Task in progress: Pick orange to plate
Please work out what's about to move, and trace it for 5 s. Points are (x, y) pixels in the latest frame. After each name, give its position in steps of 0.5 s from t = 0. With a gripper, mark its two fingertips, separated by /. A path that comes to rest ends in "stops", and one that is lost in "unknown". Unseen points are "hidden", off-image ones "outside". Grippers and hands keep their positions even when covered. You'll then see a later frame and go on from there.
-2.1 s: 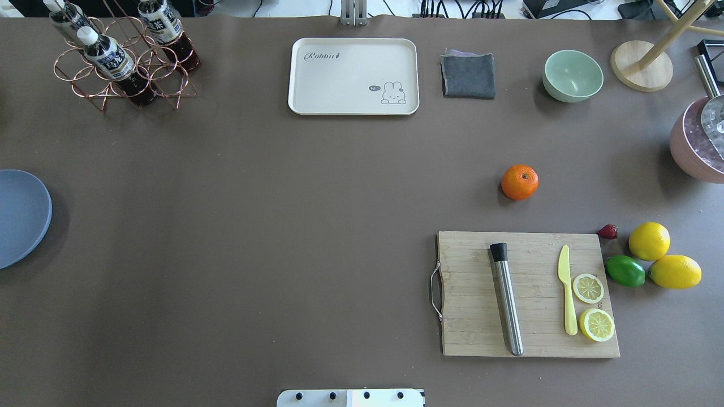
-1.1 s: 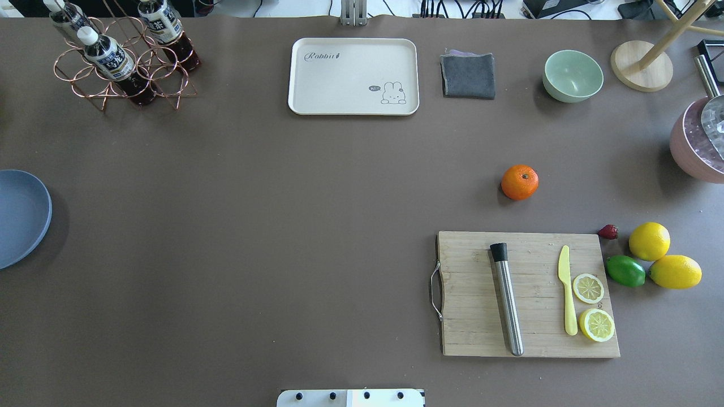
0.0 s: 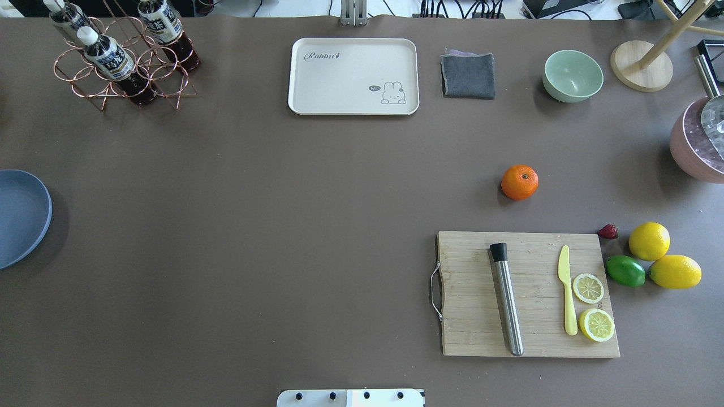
blue plate: (0, 220) (2, 220) (12, 220) (31, 214) (90, 195) (229, 204) (330, 227) (358, 232) stops
robot's left gripper: outside outside outside outside (37, 191)/(39, 191) (178, 205)/(180, 205) (286, 235)/(287, 235) (308, 240)/(310, 240) (301, 236)/(322, 231) (285, 222)/(323, 212) (260, 203)/(299, 196)
robot's right gripper: outside outside outside outside outside outside outside (683, 114)/outside (638, 114)/(683, 121) (575, 129)/(620, 135) (526, 158)/(569, 162)

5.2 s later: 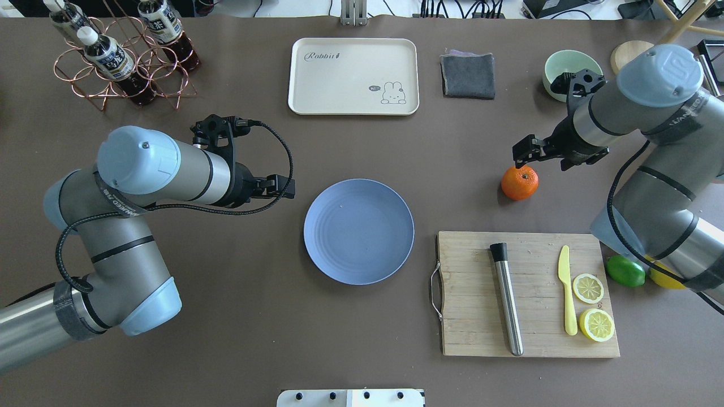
orange: (519, 182) (519, 182) (519, 182) (519, 182) (490, 185) (433, 197) (375, 216) hidden hidden (350, 220) (350, 220)
robot's left gripper: (253, 197)/(293, 194) (232, 184)/(272, 186) (218, 174)/(258, 177) (197, 160)/(238, 166) (171, 140)/(212, 148) (96, 110)/(136, 124) (8, 97)/(49, 117) outside outside outside outside
robot's right gripper: (516, 165)/(559, 167) (505, 174)/(546, 175) (501, 184)/(542, 184) (498, 189)/(537, 189) (481, 173)/(513, 173) (419, 182)/(454, 186) (351, 225)/(387, 228) (330, 225)/(365, 227) (327, 228)/(366, 230) (341, 218)/(386, 221) (425, 170)/(476, 175)

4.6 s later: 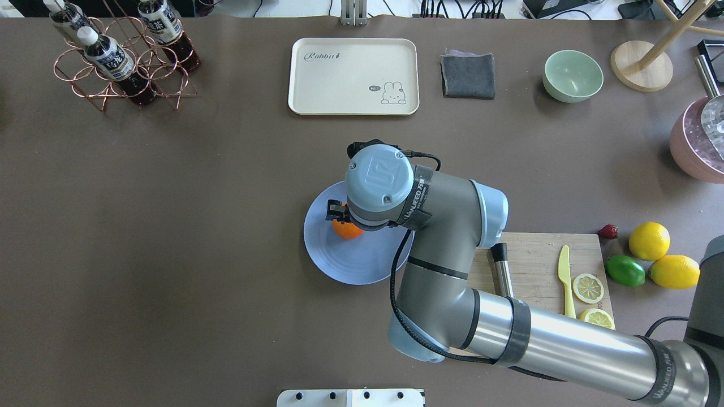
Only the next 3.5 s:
robot's right gripper: (357, 206)/(403, 211) (471, 157)/(525, 160) (664, 133)/(719, 127) outside outside outside outside outside

